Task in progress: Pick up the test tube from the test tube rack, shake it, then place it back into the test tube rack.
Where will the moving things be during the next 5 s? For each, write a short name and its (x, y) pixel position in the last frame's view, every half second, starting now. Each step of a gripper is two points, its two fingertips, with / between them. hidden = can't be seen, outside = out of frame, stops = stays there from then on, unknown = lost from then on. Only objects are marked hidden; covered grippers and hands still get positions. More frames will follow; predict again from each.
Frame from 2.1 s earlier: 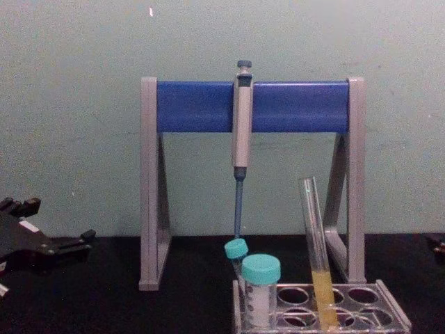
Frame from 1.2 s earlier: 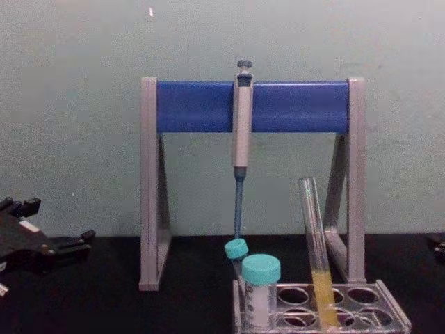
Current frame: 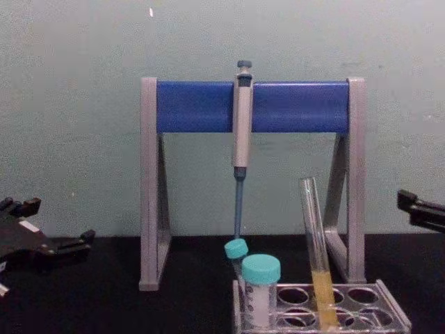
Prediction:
glass test tube with yellow liquid: (319, 260) (319, 260) (319, 260) (319, 260) (319, 260) (319, 260) (319, 260) (319, 260) (321, 260) (322, 260) (323, 250)
robot's right gripper: (400, 196)/outside (345, 190)/(390, 165) (305, 207)/(347, 182) (293, 222)/(335, 199) (291, 227)/(332, 206) (290, 231)/(331, 209) (290, 230)/(331, 208) (296, 226)/(324, 211) (308, 221)/(318, 216) (308, 221)/(318, 216) (310, 211)/(320, 206)

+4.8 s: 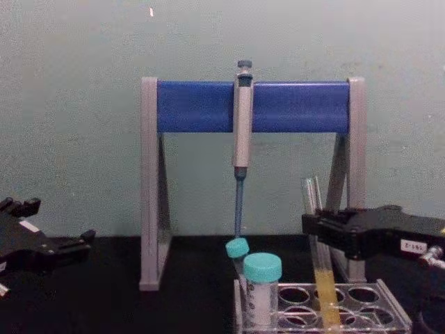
glass test tube with yellow liquid: (322, 260) (329, 228) (354, 180) (375, 174) (374, 171) (384, 169) (393, 167) (400, 165) (403, 167) stops
robot's right gripper: (308, 221)/(318, 216) (317, 185)/(326, 181) (355, 131)/(366, 128) (372, 133)/(382, 129) (359, 127)/(370, 123) (346, 122)/(354, 118) (402, 133)/(411, 129) (382, 123)/(392, 118) (342, 120)/(351, 116) (368, 135)/(375, 130) (399, 123)/(409, 119)

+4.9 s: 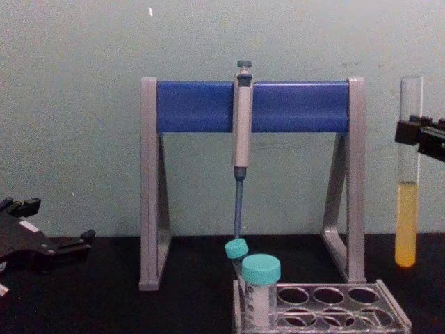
glass test tube with yellow liquid: (409, 171) (380, 158) (365, 165) (369, 161) (370, 160) (354, 175) (340, 190) (333, 205) (328, 219) (325, 233) (323, 244)
robot's right gripper: (400, 128)/(409, 123) (373, 115)/(383, 111) (361, 118)/(368, 114) (389, 116)/(398, 112) (363, 116)/(372, 113) (347, 131)/(355, 127) (334, 146)/(341, 142) (326, 161)/(334, 157) (321, 176)/(329, 171) (317, 191)/(325, 186) (313, 204)/(320, 198)

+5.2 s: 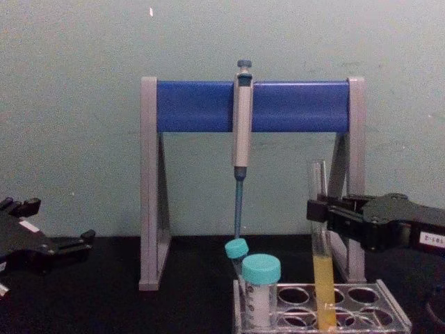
glass test tube with yellow liquid: (322, 248) (320, 254) (319, 258) stops
robot's right gripper: (311, 207)/(319, 201) (309, 214)/(317, 209) (307, 220)/(315, 214) (307, 224)/(314, 218) (307, 223)/(314, 218) (299, 227)/(317, 213) (293, 233)/(325, 208) (297, 219)/(329, 194) (367, 145)/(415, 130) (398, 239)/outside (399, 247)/outside

